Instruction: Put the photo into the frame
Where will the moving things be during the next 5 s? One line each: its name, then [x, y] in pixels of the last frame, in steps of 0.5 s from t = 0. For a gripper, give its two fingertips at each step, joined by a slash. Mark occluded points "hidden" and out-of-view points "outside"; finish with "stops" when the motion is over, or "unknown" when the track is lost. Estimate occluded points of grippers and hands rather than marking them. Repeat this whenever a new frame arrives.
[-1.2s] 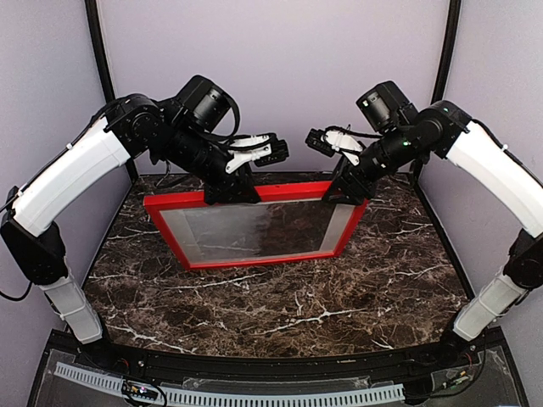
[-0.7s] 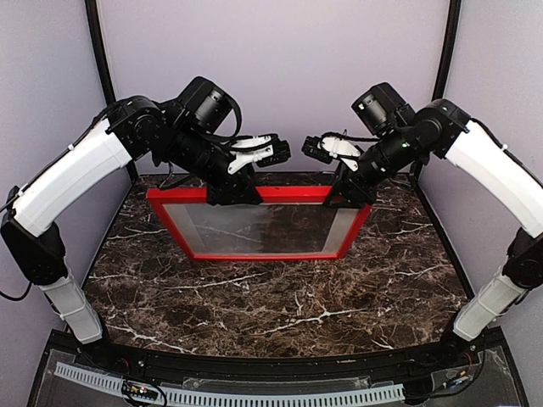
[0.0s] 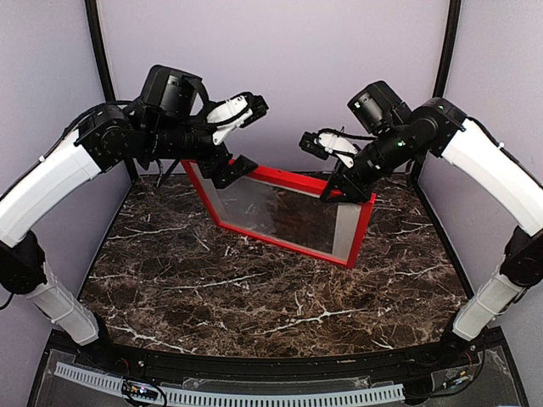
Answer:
red picture frame with photo: [273, 213] [278, 203] [287, 207] [288, 222] [287, 234] [286, 242] [285, 248] stops
robot's left gripper: [234, 127]/[255, 167] [210, 123]/[241, 155] [213, 152]/[245, 179] [217, 168]/[248, 194] [218, 175]/[248, 202] [213, 177]/[243, 204] [199, 175]/[231, 198] [153, 187]/[185, 191] [128, 193]/[159, 190] [108, 191]/[140, 187] [105, 195]/[137, 192]
robot's right gripper: [323, 199]/[326, 192] [323, 171]/[329, 169] [338, 185]/[343, 187] [343, 224]/[348, 229] [346, 255]/[353, 263] [346, 265]/[355, 273] [347, 246]/[367, 256] [363, 209]/[394, 213] [381, 200]/[413, 201] [399, 189]/[433, 190] [402, 192]/[436, 192]

